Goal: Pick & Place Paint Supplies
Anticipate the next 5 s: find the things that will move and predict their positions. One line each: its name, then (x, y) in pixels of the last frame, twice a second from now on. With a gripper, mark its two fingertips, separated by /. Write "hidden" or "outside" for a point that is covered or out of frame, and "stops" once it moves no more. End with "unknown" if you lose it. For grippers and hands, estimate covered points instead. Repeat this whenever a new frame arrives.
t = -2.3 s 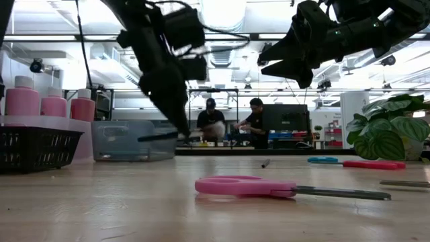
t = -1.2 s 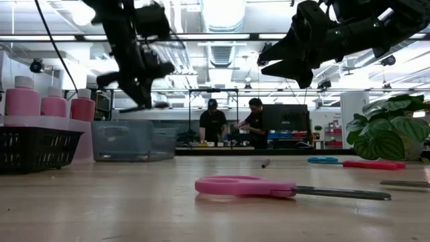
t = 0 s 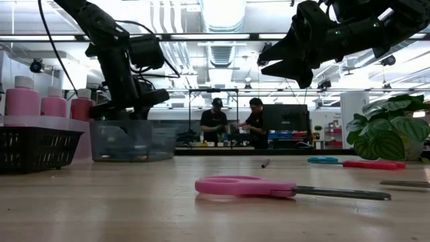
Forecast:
robot's left gripper: (136, 140)/(145, 138) (137, 139)/(148, 137) (168, 113)/(175, 108) (188, 57)/(188, 48) (172, 7)/outside (172, 4)/outside (166, 22)/(160, 12) (164, 26)/(158, 15) (164, 27)/(158, 15) (163, 31)/(157, 19) (162, 32)/(156, 21)
robot's right gripper: (259, 59)/(261, 72) (259, 59)/(261, 72) (259, 59)/(261, 72) (259, 59)/(261, 72) (259, 59)/(261, 72) (259, 59)/(261, 72) (259, 59)/(261, 72) (259, 59)/(261, 71) (259, 58)/(261, 71) (251, 31)/(252, 47) (258, 43)/(253, 47)

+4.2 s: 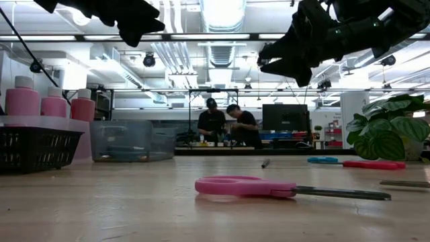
thin black paintbrush: (266, 163) (266, 163) (266, 163) (266, 163) (266, 163) (266, 163) (267, 164) (269, 164) (273, 164) stops
robot's left gripper: (164, 27)/(158, 16) (162, 32)/(156, 21) (162, 32)/(156, 21) (159, 38)/(153, 27) (159, 37)/(153, 27) (159, 38)/(153, 28) (158, 41)/(151, 31) (156, 43)/(150, 33) stops
robot's right gripper: (259, 56)/(260, 69) (247, 17)/(248, 34) (260, 47)/(254, 49) (247, 105)/(235, 100) (268, 144)/(250, 139) (275, 162)/(254, 156) (279, 166)/(258, 162) (287, 166)/(266, 165) (276, 167)/(265, 165) (272, 167)/(271, 167) (268, 165)/(268, 165)

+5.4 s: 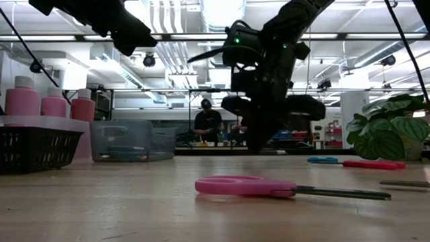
thin black paintbrush: (263, 152) (227, 131) (193, 99) (167, 104) (147, 109) (142, 113) (141, 116) (141, 120) (140, 142) (138, 152) (138, 153)
robot's left gripper: (156, 44)/(149, 34) (156, 44)/(149, 34) (156, 44)/(149, 34) (155, 46)/(148, 36) (152, 51)/(144, 42) (151, 52)/(143, 44) stops
robot's right gripper: (254, 153)/(253, 153) (220, 132)/(220, 131) (185, 96)/(185, 95) (158, 98)/(158, 98) (139, 109)/(139, 108) (130, 109)/(130, 109) (131, 114)/(131, 113) (131, 115)/(131, 115) (132, 118)/(131, 112) (130, 113)/(130, 108) (163, 106)/(162, 101)

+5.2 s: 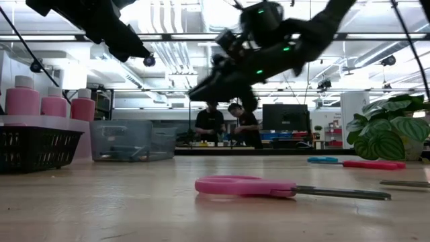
red-handled scissors: (366, 164) (366, 164) (366, 164) (366, 164) (366, 164) (366, 164) (365, 164) (363, 164) (339, 151) (266, 115) (206, 124)
robot's right gripper: (188, 97)/(188, 95) (253, 94)/(252, 95) (279, 91)/(280, 94) (356, 124)/(358, 126) (381, 153)/(384, 154) (375, 162)/(378, 162) (378, 171)/(380, 170) (379, 171)/(379, 171) (354, 154)/(354, 154) (272, 106)/(272, 106) (213, 129)/(214, 129)

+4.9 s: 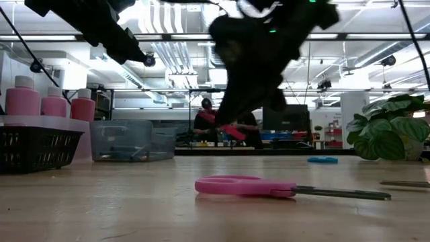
red-handled scissors: (215, 121) (169, 136) (163, 161) (155, 168) stops
robot's right gripper: (221, 123)/(221, 123) (177, 140)/(178, 140) (171, 165)/(171, 165) (158, 161)/(168, 162) (154, 137)/(163, 139) (157, 93)/(165, 99) (244, 19)/(242, 31) outside/(302, 11) (316, 4)/(310, 15) (315, 15)/(308, 26) (315, 16)/(308, 26)

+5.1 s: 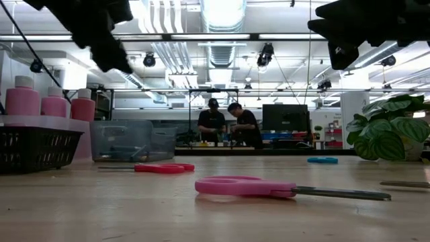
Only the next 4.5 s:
red-handled scissors: (155, 168) (155, 168) (155, 168) (155, 168) (156, 168) (156, 168) (156, 168) (156, 168) (157, 162) (156, 129)
robot's left gripper: (133, 71)/(128, 61) (151, 61)/(148, 53) (177, 109)/(176, 109) (178, 147)/(178, 150) (175, 158)/(175, 163) (179, 155)/(179, 158) (176, 167)/(174, 171) (176, 170)/(176, 171) (177, 169)/(177, 169) (174, 130)/(174, 130)

